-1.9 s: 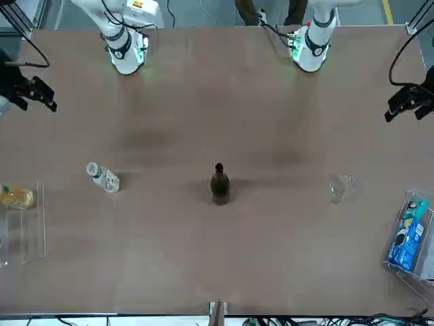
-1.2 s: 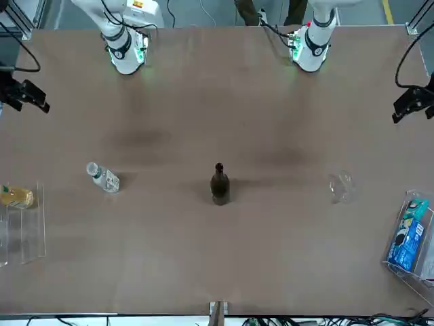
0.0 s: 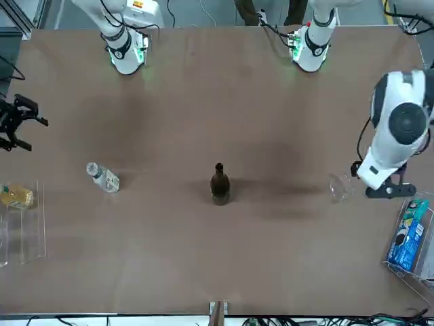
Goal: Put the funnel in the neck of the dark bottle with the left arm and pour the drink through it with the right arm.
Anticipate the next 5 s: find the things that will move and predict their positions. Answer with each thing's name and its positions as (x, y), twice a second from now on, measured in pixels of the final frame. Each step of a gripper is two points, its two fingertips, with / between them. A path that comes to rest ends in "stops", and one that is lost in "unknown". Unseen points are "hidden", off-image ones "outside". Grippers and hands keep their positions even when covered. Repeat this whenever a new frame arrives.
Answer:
clear plastic funnel: (341, 187) (341, 187) hidden hidden hidden (338, 187) (325, 190) (299, 183) (267, 162) (242, 146) (230, 144)
left gripper: (47, 125)/(31, 149) (64, 145)/(54, 172) (82, 157)/(73, 184) (95, 161)/(87, 187) (100, 165)/(93, 189) (105, 167)/(99, 191) (109, 168)/(104, 192) (112, 168)/(108, 193) (113, 171)/(109, 192) stops
right gripper: (354, 177)/(381, 180) (341, 184)/(363, 185) (337, 187)/(354, 189) (339, 188)/(349, 189) (341, 187)/(346, 188) (341, 187)/(345, 187) (334, 187)/(338, 188) (311, 179)/(314, 181) (281, 161)/(283, 162) (256, 148)/(259, 149) (244, 147)/(246, 149)

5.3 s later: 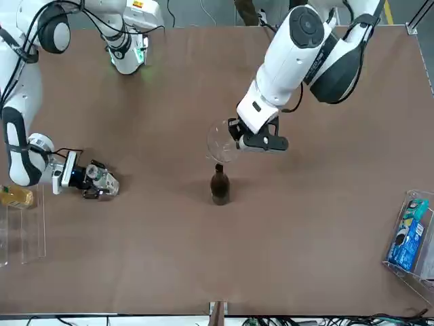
clear plastic funnel: (223, 143) (223, 146) (223, 152) (224, 156) stops
clear plastic drink bottle: (104, 181) (102, 178) (93, 177) (78, 172) (71, 170) (65, 166) (58, 162) (56, 161) (62, 160) (70, 158) (76, 148)
left gripper: (113, 174)/(109, 192) (110, 172)/(107, 189) (102, 172)/(99, 188) (89, 166)/(85, 183) (82, 162)/(79, 180) (76, 158)/(74, 177) (70, 153)/(66, 172) (69, 150)/(59, 170) (75, 149)/(62, 169) (84, 147)/(67, 168) (89, 137)/(72, 157)
right gripper: (237, 146)/(239, 148) (237, 150)/(239, 152) (236, 156)/(238, 158) (236, 159)/(238, 161) (234, 160)/(236, 162) (227, 159)/(237, 161) (246, 168)/(269, 174) (279, 166)/(300, 188) (274, 159)/(286, 189) (259, 152)/(262, 187) (243, 150)/(241, 186)

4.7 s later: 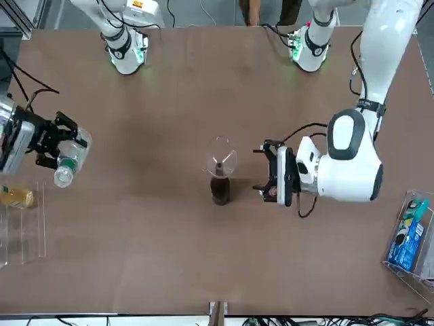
clear plastic drink bottle: (73, 156) (77, 143) (96, 131) (113, 126) (125, 121) (138, 114) (149, 106) (160, 97) (170, 89) (179, 92) (191, 100)
left gripper: (87, 144)/(71, 165) (91, 132)/(73, 152) (109, 118)/(90, 134) (126, 112)/(105, 124) (137, 108)/(115, 117) (149, 101)/(127, 109) (161, 94)/(138, 100) (171, 86)/(149, 91) (180, 80)/(159, 85) (189, 84)/(169, 87) (202, 90)/(182, 92)
right gripper: (253, 151)/(253, 187) (237, 149)/(233, 185) (228, 148)/(221, 182) (220, 148)/(212, 180) (217, 148)/(209, 179) (215, 149)/(208, 178) (214, 150)/(207, 177) (213, 153)/(209, 171) (212, 155)/(209, 169) stops

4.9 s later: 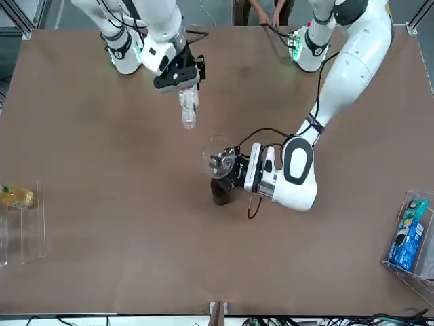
clear plastic drink bottle: (189, 99) (203, 103) (210, 111) (217, 118) (219, 120) (219, 120) (220, 120) (209, 118) (195, 116) (162, 135) (117, 167)
left gripper: (199, 89)/(179, 92) (213, 92)/(193, 94) (220, 99)/(201, 101) (227, 106)/(208, 106) (230, 107)/(211, 107) (230, 106)/(212, 106) (230, 106)/(212, 106) (220, 107)/(200, 107) (206, 108)/(186, 108) (174, 127)/(152, 130) (130, 157)/(105, 166)
right gripper: (211, 157)/(210, 166) (211, 157)/(210, 166) (211, 157)/(210, 166) (211, 157)/(210, 166) (211, 157)/(210, 166) (211, 157)/(210, 166) (211, 157)/(210, 166) (211, 156)/(209, 167) (212, 155)/(209, 168) (221, 157)/(216, 174) (235, 161)/(228, 184)

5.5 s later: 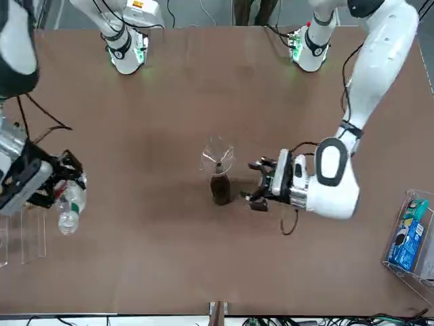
clear plastic drink bottle: (71, 200) (78, 189) (85, 178) (98, 166) (111, 161) (119, 158) stops
left gripper: (85, 187)/(58, 202) (89, 176)/(71, 195) (92, 164)/(85, 188) (100, 153)/(103, 179) (114, 151)/(116, 172) (123, 149)/(124, 168) (126, 149)/(127, 167) (128, 150)/(128, 168) (128, 150)/(128, 170) (129, 148)/(125, 174) (117, 144)/(114, 175)
right gripper: (249, 165)/(241, 194) (280, 156)/(280, 187) (310, 146)/(320, 179) (342, 126)/(361, 159) (358, 127)/(386, 140) (371, 124)/(403, 126) (375, 123)/(407, 124) (374, 128)/(408, 130) (374, 130)/(408, 132) (376, 131)/(409, 130) (378, 132)/(410, 130)

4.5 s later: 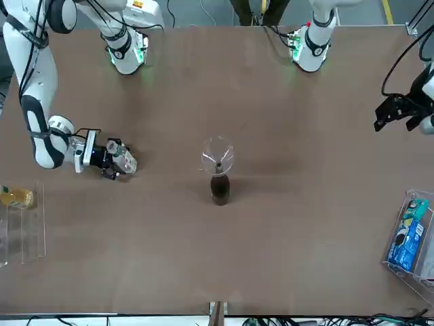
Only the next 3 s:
left gripper: (129, 148)/(125, 174) (117, 144)/(114, 175) (95, 136)/(90, 167) (74, 129)/(66, 159) (54, 121)/(44, 148) (43, 112)/(25, 128) (33, 104)/(6, 108)

